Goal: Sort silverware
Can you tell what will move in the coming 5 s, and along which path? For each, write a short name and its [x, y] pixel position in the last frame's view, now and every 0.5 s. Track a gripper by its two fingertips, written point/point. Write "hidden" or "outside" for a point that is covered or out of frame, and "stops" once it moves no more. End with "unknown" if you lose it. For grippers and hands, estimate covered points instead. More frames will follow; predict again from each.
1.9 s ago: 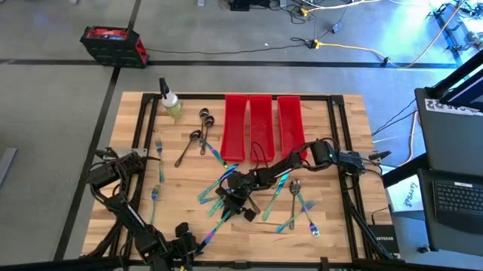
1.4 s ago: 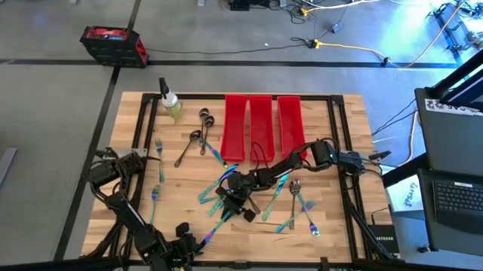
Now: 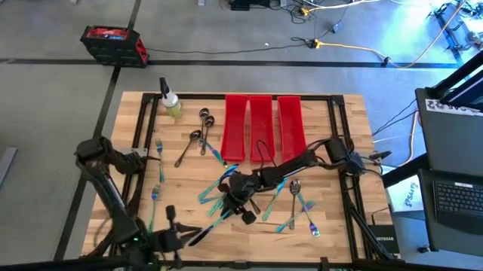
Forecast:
iridescent knife: [210, 228] [206, 223] [202, 212] [216, 202] [227, 194] [234, 184] [241, 175] [252, 160] [265, 137] [277, 122] [284, 114]
robot's left gripper: [201, 229]/[201, 230] [180, 223]/[181, 224] [178, 222]/[178, 222] [175, 218]/[175, 218] [180, 203]/[180, 203] [193, 197]/[193, 197] [213, 196]/[213, 196] [217, 191]/[217, 191] [233, 195]/[233, 195] [240, 191]/[240, 191] [230, 180]/[230, 180]
robot's right gripper: [222, 218]/[221, 216] [220, 213]/[219, 211] [220, 206]/[219, 204] [231, 198]/[230, 196] [241, 190]/[241, 188] [248, 178]/[248, 176] [254, 171]/[254, 169] [267, 156]/[267, 154] [279, 134]/[279, 132] [290, 124]/[290, 122] [294, 119]/[295, 118]

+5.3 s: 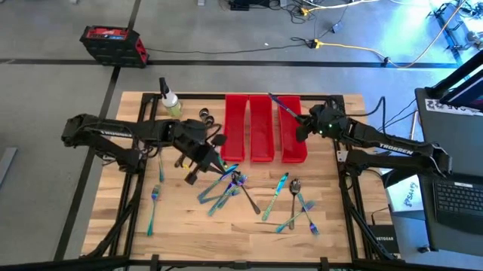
iridescent knife: [288, 110] [290, 110] [288, 115] [291, 115] [292, 115] [293, 117] [292, 118] [291, 118] [289, 124] [285, 132] [282, 139]
robot's left gripper: [225, 174]/[225, 174] [216, 167]/[216, 167] [209, 165]/[209, 165] [201, 166]/[201, 166] [192, 162]/[192, 162] stops
robot's right gripper: [296, 118]/[297, 117] [297, 120]/[298, 119] [292, 126]/[294, 125] [296, 126]/[297, 125] [297, 126]/[299, 125] [297, 127]/[299, 127] [294, 131]/[296, 130] stops

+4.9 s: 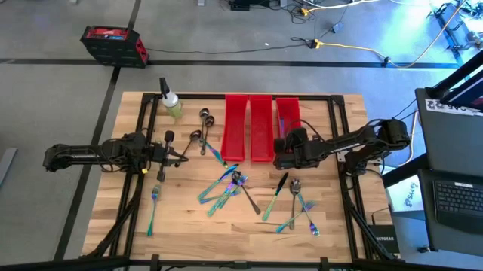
robot's left gripper: [189, 160]/[189, 160] [189, 159]/[189, 159] [196, 172]/[196, 172] [204, 187]/[204, 187] [208, 186]/[208, 186] [208, 186]/[208, 186] [208, 182]/[208, 182] stops
robot's right gripper: [290, 133]/[293, 133] [288, 125]/[292, 123] [262, 150]/[265, 147] [248, 175]/[250, 171] [244, 178]/[246, 176] [246, 176]/[249, 174] [246, 177]/[249, 176] [246, 175]/[249, 174] [244, 174]/[247, 173] stops

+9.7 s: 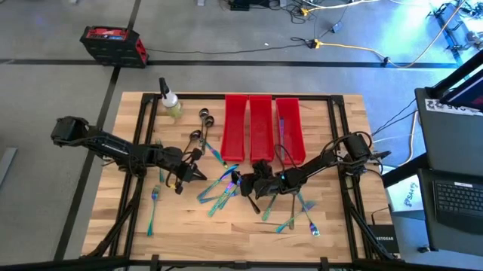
iridescent fork: [232, 192] [230, 196] [227, 192] [225, 185] [230, 166] [230, 155] [228, 154] [226, 155] [223, 156] [222, 153] [221, 149]
robot's left gripper: [207, 179]/[207, 179] [208, 179]/[208, 179] [213, 177]/[213, 177] [215, 168]/[212, 177] [216, 165]/[214, 174] [216, 161]/[215, 171] [216, 159]/[215, 169] stops
robot's right gripper: [242, 178]/[243, 177] [240, 180]/[240, 180] [234, 175]/[234, 175] [233, 163]/[233, 163] [242, 147]/[242, 147] [244, 136]/[244, 136] [243, 136]/[243, 136] [237, 138]/[237, 138] [236, 137]/[236, 137] [235, 133]/[235, 133] [233, 131]/[233, 131]

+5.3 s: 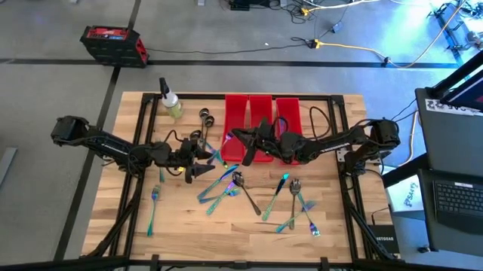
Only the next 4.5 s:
iridescent fork: [220, 148] [217, 151] [217, 149] [217, 148] [216, 149] [218, 148] [222, 141] [236, 128] [241, 116] [237, 119]
robot's left gripper: [216, 158]/[215, 168] [216, 160]/[216, 165] [216, 161]/[216, 163] [216, 159]/[216, 160] [216, 159]/[216, 159] [216, 162]/[216, 162] [217, 155]/[217, 155] [237, 140]/[237, 140] [242, 124]/[242, 124] [237, 129]/[237, 129]
robot's right gripper: [232, 129]/[232, 129] [223, 132]/[223, 132] [224, 129]/[224, 129] [225, 129]/[225, 129] [224, 130]/[225, 130] [225, 130]/[227, 125] [237, 120]/[241, 113] [269, 109]/[275, 103] [285, 112]/[291, 106] [285, 113]/[291, 107]

